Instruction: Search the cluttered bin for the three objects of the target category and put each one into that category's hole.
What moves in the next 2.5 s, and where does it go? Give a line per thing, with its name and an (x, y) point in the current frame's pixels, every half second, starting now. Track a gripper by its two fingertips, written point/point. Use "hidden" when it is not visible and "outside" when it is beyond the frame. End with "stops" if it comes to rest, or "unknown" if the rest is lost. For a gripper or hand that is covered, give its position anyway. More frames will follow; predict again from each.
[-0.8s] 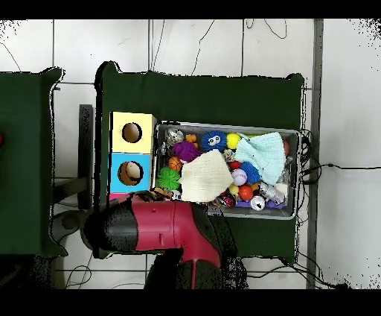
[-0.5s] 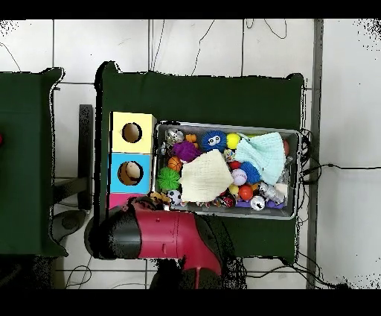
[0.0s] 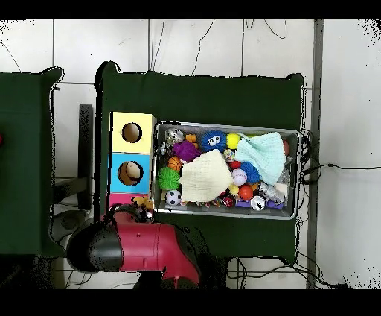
small tan plush toy: (142, 203) (126, 210) (131, 198) (131, 194) (124, 199) (120, 202)
gripper: (143, 204)/(143, 204) (126, 210)/(126, 210) (131, 197)/(131, 197) (129, 193)/(130, 193) (122, 197)/(122, 197) (112, 212)/(112, 212)

